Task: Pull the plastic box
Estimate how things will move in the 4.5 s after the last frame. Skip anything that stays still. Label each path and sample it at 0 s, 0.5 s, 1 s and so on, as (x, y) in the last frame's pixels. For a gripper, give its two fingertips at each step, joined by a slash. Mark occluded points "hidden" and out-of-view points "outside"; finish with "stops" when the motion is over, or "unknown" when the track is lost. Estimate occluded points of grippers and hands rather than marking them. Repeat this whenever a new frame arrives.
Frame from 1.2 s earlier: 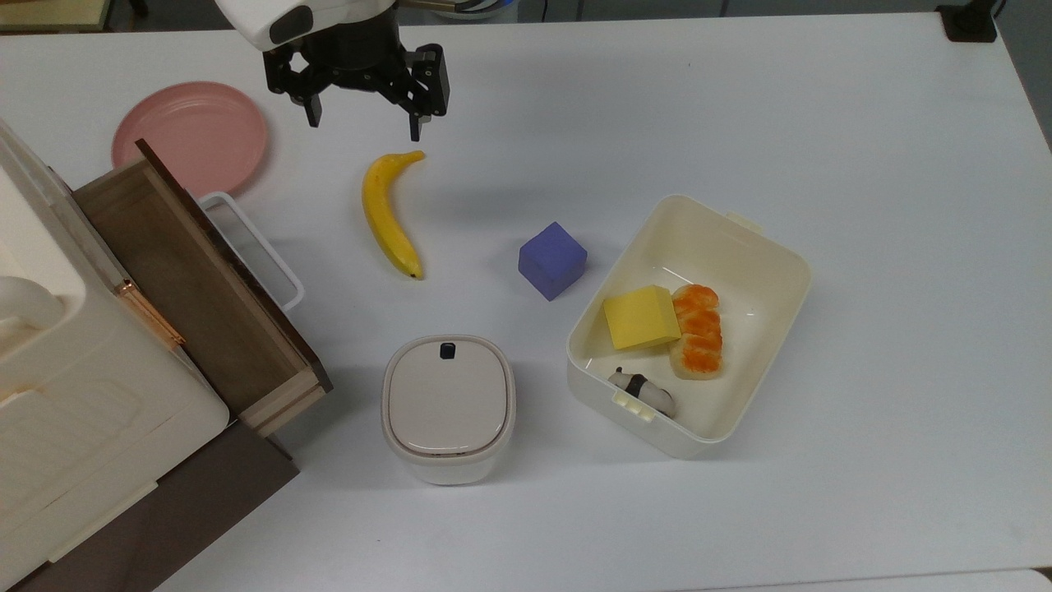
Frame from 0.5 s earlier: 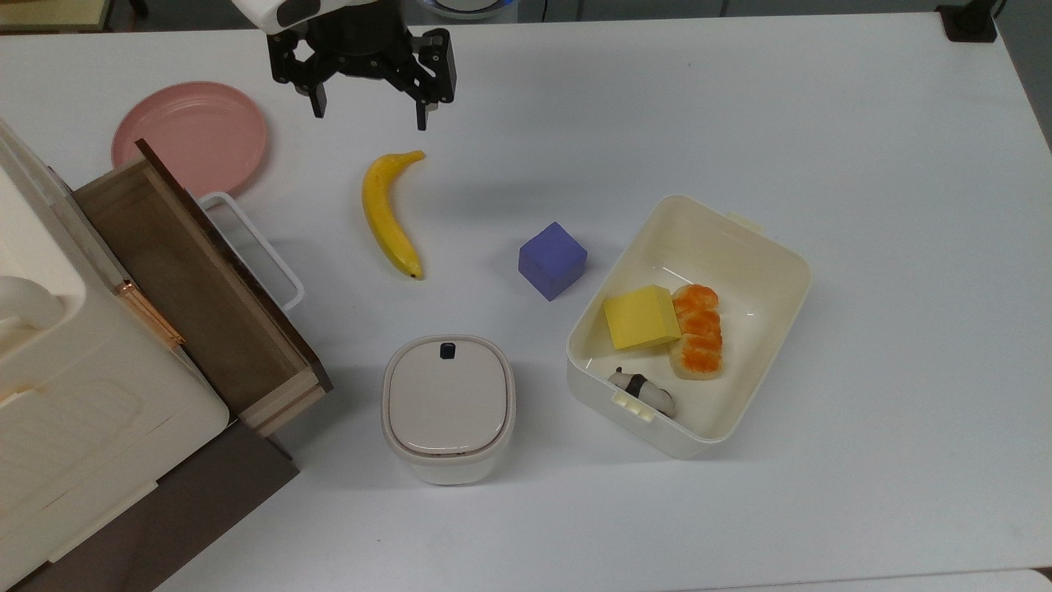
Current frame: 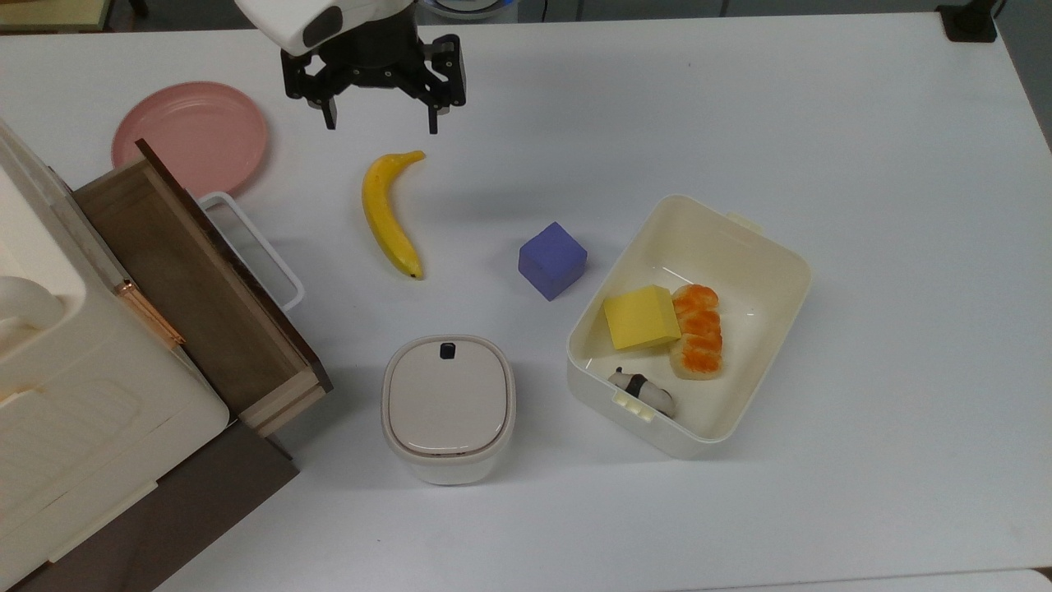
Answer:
cream plastic box: (689, 326) (689, 326) (689, 326) (689, 326) (688, 325) (670, 317) (643, 296) stops
yellow block: (641, 317) (641, 317) (641, 317) (641, 317) (641, 317) (625, 308) (602, 289) stops
orange bread roll: (697, 331) (697, 331) (697, 331) (697, 331) (696, 331) (681, 326) (656, 306) stops
black and white toy: (643, 393) (643, 393) (643, 393) (643, 393) (642, 393) (622, 383) (598, 363) stops
gripper: (336, 121)/(428, 127) (393, 153)/(481, 144) (497, 232)/(566, 187) (622, 296)/(671, 245) (631, 312)/(676, 261) (593, 280)/(635, 225) (572, 233)/(615, 175) (543, 231)/(620, 203) (421, 127)/(512, 121) (375, 106)/(467, 107)

